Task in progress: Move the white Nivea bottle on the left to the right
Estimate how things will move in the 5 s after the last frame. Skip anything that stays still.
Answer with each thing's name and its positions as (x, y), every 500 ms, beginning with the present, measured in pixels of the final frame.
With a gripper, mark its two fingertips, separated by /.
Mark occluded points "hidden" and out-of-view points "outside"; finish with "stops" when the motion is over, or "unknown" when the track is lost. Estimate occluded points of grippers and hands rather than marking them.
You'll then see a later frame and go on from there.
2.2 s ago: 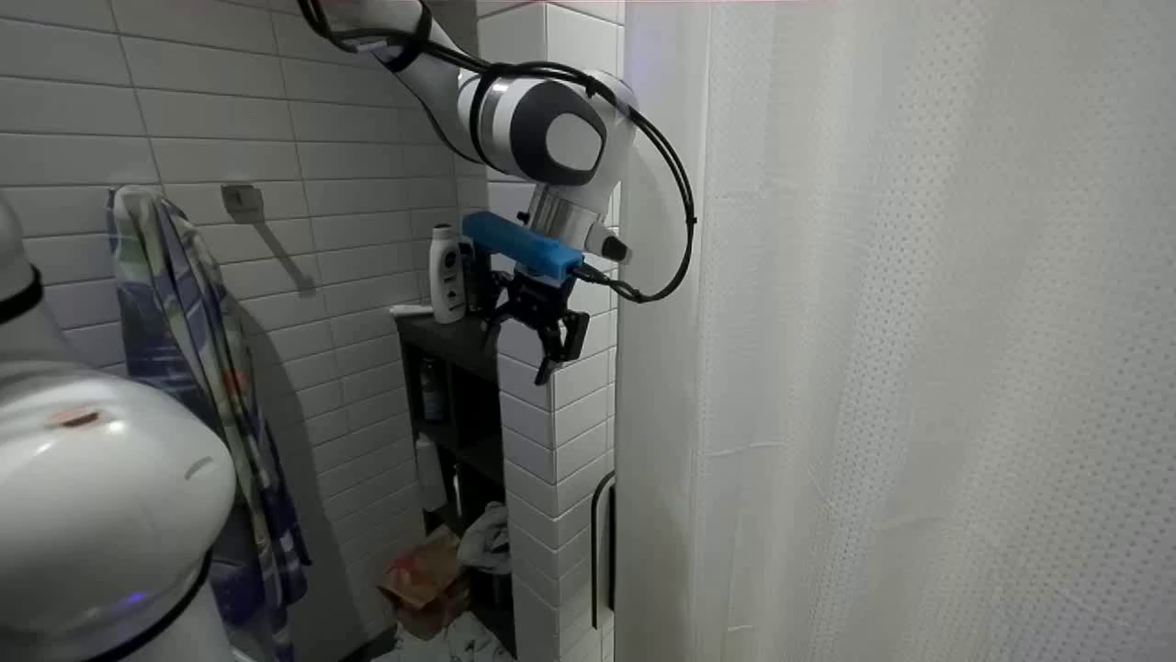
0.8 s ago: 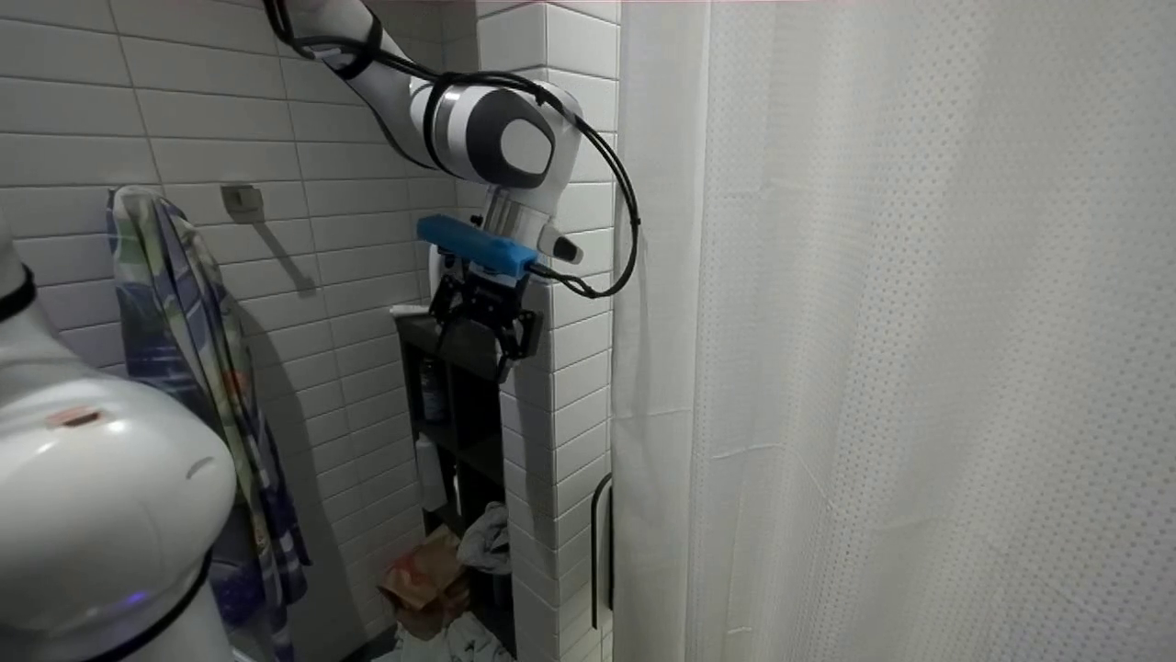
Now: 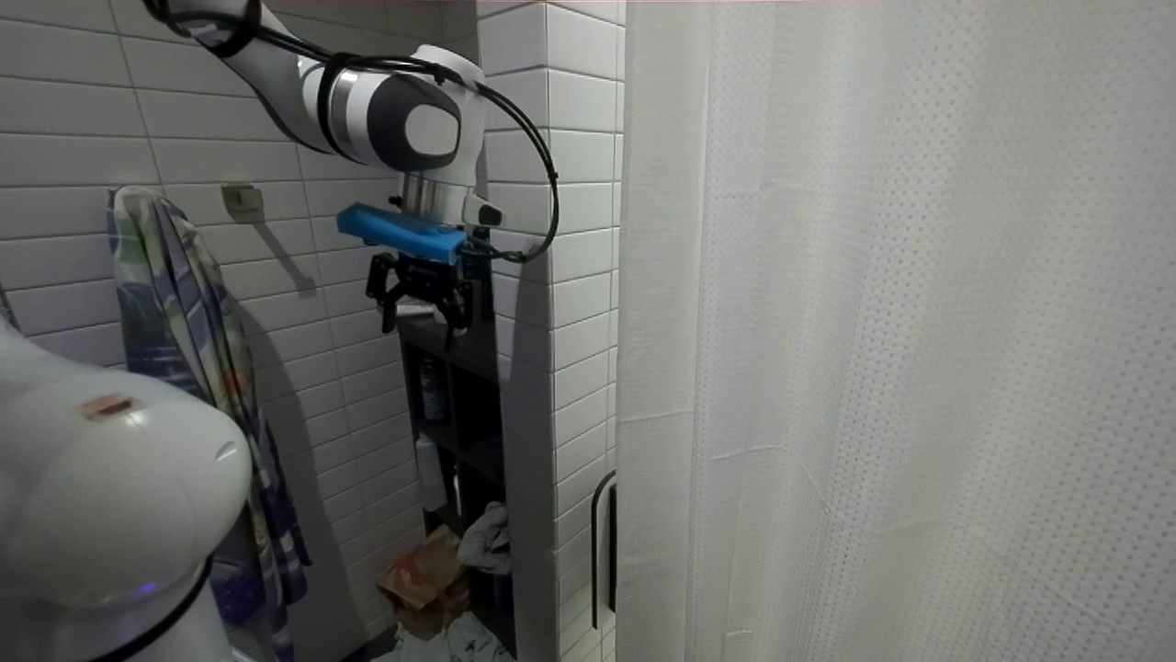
gripper: (448, 351)/(391, 334) (440, 338)/(383, 324) (429, 329)/(372, 320) (391, 339)/(332, 333) (380, 294)/(326, 278) (373, 288)/(321, 271) (379, 301)/(328, 284) (377, 299)/(325, 282) (352, 287)/(300, 276) (336, 263)/(285, 261) (375, 243)/(330, 245)

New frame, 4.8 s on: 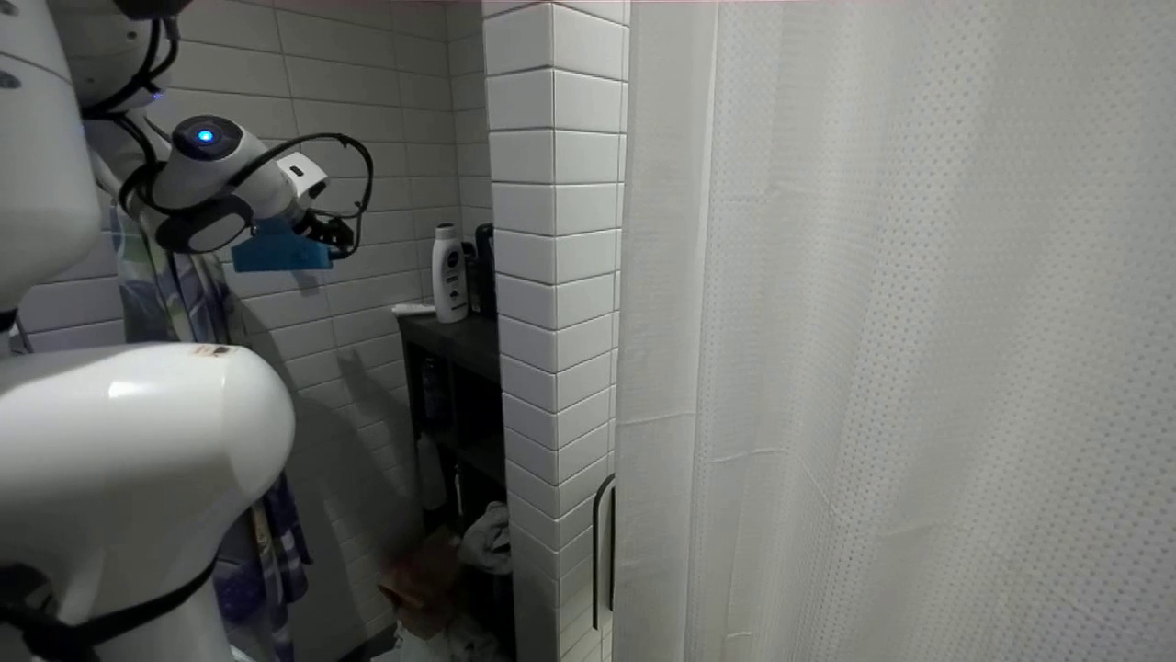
gripper: (346, 251)/(298, 253) (408, 237)/(364, 239) (385, 257)/(341, 257) (406, 269)/(365, 267) (421, 270)/(383, 268) (430, 270)/(393, 267) (424, 279)/(387, 274) (423, 279)/(386, 274) (419, 281)/(381, 276) (401, 279)/(362, 274) (408, 279)/(370, 275)

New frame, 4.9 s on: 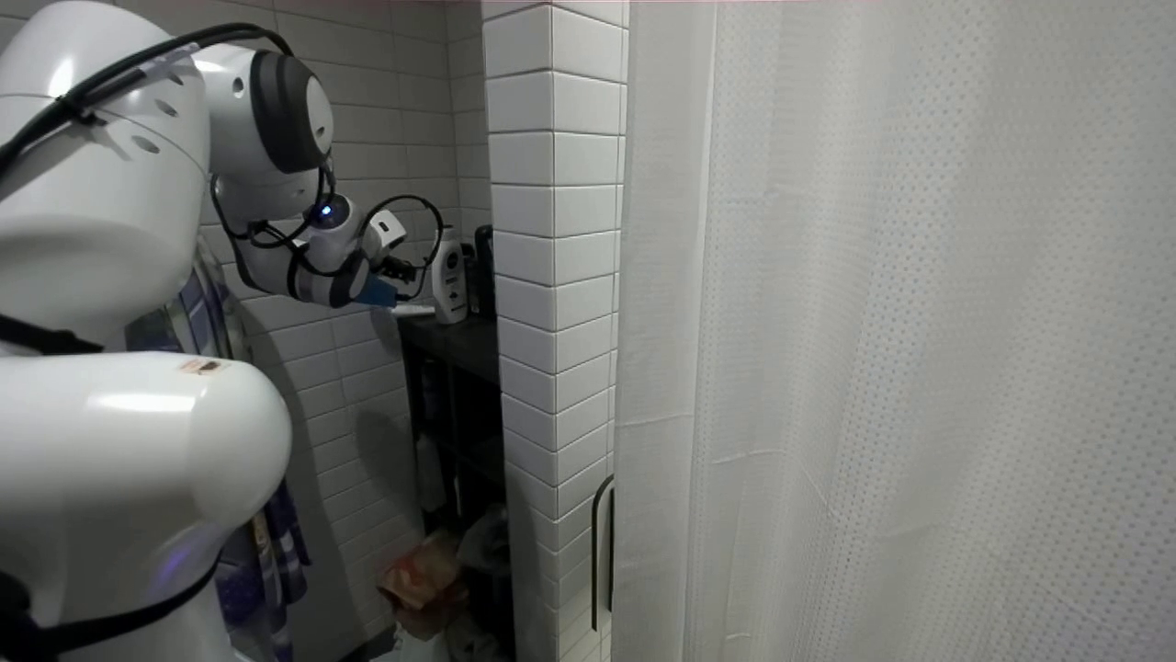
gripper: (406, 280)/(367, 275) (421, 279)/(383, 275) (428, 277)/(391, 274) (434, 281)/(398, 279) (440, 284)/(404, 282) (447, 284)/(412, 283) stops

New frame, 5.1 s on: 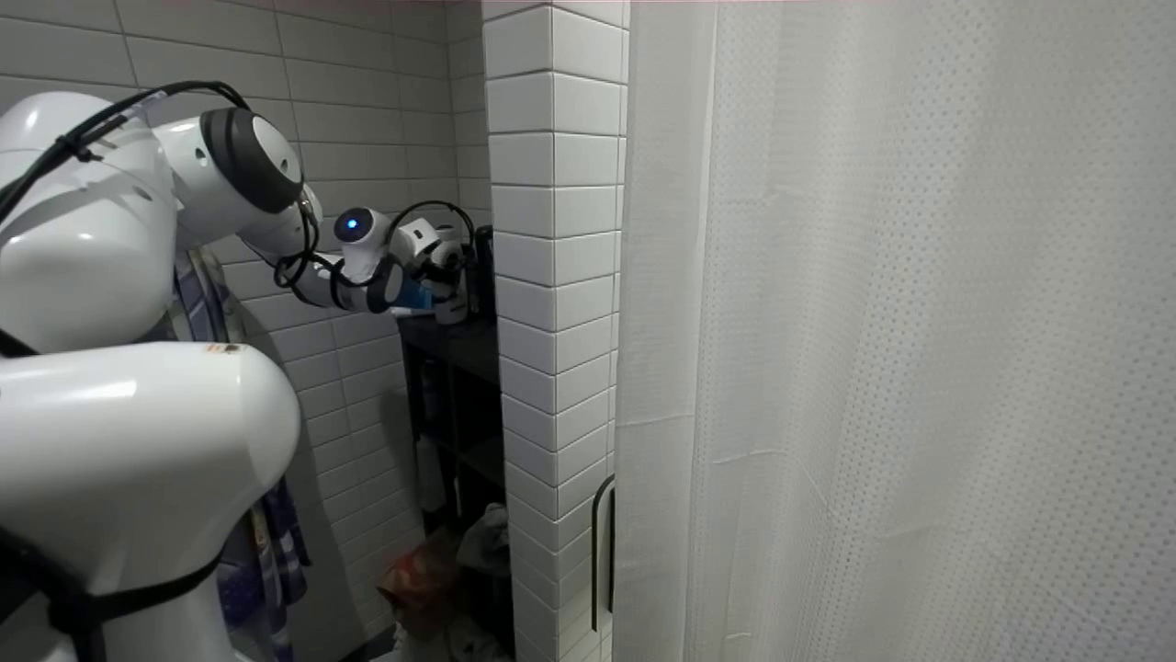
white Nivea bottle: (447, 276) (444, 276) (439, 276) (432, 276) (428, 275) (426, 274) (427, 273) (427, 270) (425, 265) (419, 257) (418, 247)
gripper: (454, 282)/(420, 279) (450, 282)/(417, 280) (445, 280)/(412, 278) (441, 280)/(413, 279) (436, 278)/(425, 278) (434, 278)/(423, 278) (432, 278)/(421, 277) (437, 277)/(426, 276) (431, 267)/(420, 267) (417, 243)/(406, 242) (424, 233)/(413, 233)

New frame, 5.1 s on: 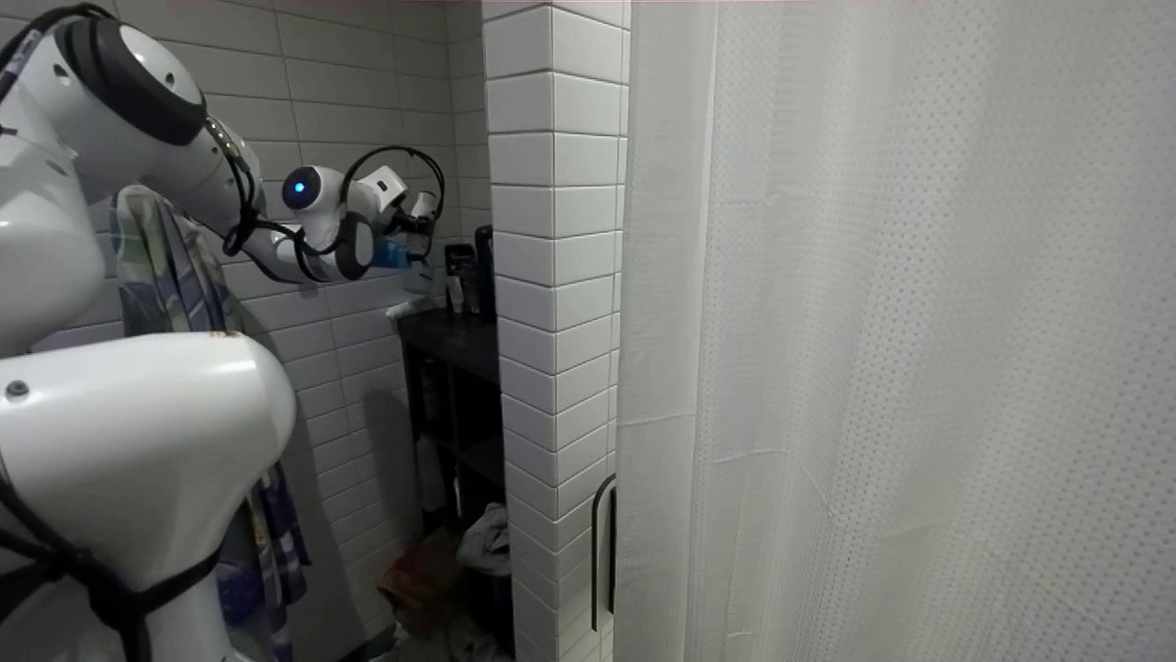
white Nivea bottle: (419, 245) (418, 225) (430, 239) (456, 253) (472, 260) (477, 267) (476, 274) (477, 279) (478, 284) stops
gripper: (427, 228)/(416, 228) (424, 208)/(413, 207) (438, 223)/(427, 223) (463, 234)/(453, 233) (480, 240)/(470, 239) (490, 247)/(481, 246) (491, 254)/(481, 253) (482, 258)/(473, 258) (490, 266)/(480, 265) (501, 270)/(492, 268) (499, 269)/(490, 267)

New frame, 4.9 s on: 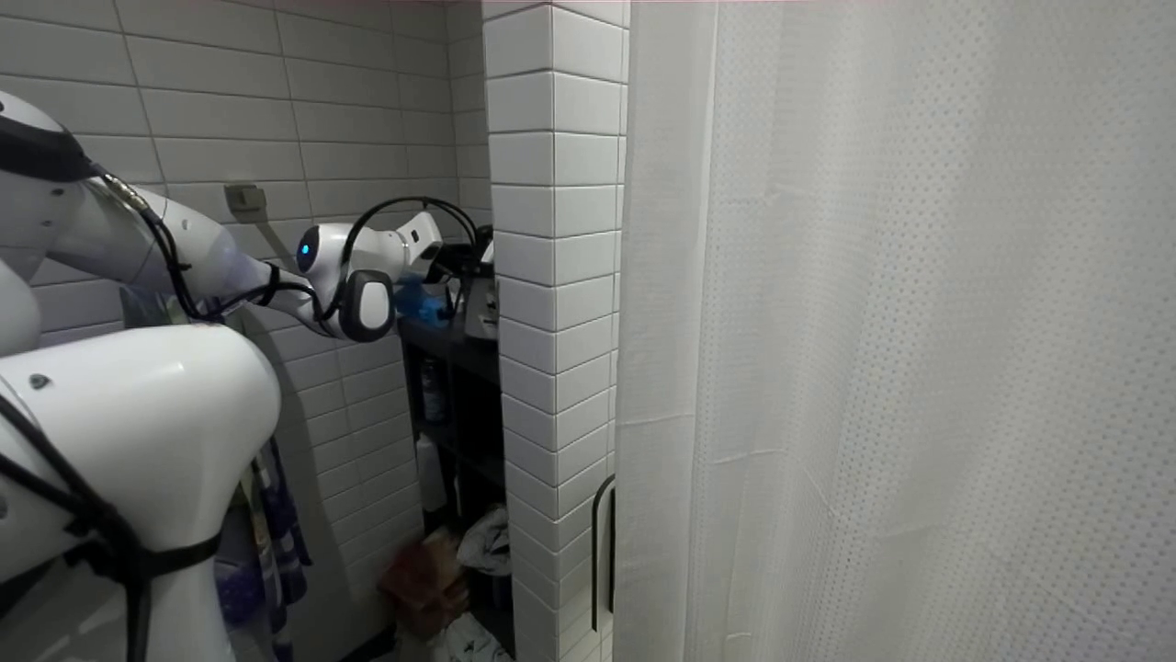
gripper: (500, 269)/(491, 268) (500, 271)/(492, 269) (505, 276)/(497, 274) (506, 276)/(496, 275) (508, 264)/(484, 259) (496, 262)/(469, 256) (481, 264)/(454, 257) (487, 247)/(459, 243) (479, 166)/(450, 169) (418, 89)/(387, 96) (366, 106)/(329, 107)

